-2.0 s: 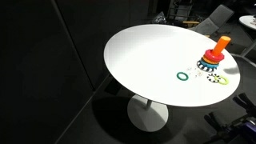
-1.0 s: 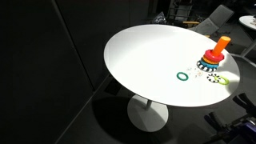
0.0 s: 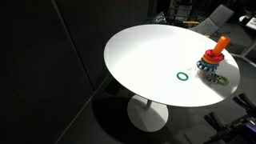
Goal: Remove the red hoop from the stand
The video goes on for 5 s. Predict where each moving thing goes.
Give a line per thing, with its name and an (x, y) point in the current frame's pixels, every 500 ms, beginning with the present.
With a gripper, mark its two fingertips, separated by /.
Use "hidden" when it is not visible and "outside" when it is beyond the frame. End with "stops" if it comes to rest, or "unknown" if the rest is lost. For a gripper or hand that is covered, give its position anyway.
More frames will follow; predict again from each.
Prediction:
gripper: outside/(244, 24) (250, 30)/(235, 31) (248, 32)/(234, 34) (241, 43)/(227, 45) (233, 48)/(220, 51) (230, 52)/(217, 55) (228, 54)/(215, 56) (227, 55)/(214, 58) (225, 56)/(212, 58) (224, 56)/(211, 58) (221, 55)/(210, 58)

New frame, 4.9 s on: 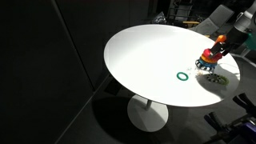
gripper: (222, 55)/(210, 58) (221, 55)/(210, 57) (221, 54)/(210, 55) (217, 53)/(213, 54) (216, 54)/(215, 54) (225, 53)/(216, 55) (228, 52)/(215, 54) (225, 54)/(212, 55) (222, 54)/(209, 55) (220, 55)/(207, 56) (218, 56)/(207, 56)

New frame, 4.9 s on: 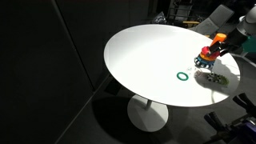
red hoop: (211, 52) (210, 51) (211, 48) (216, 40) (224, 29) (218, 39) (213, 50) (208, 60) (207, 63) (206, 67) (206, 68)
gripper: (219, 56)/(207, 56) (217, 55)/(206, 55) (218, 52)/(207, 52) (224, 45)/(213, 45) (233, 33)/(221, 33) (230, 37)/(219, 36) (225, 50)/(214, 52) (218, 62)/(208, 66) (218, 65)/(207, 69) (221, 64)/(209, 68) (228, 62)/(217, 66)

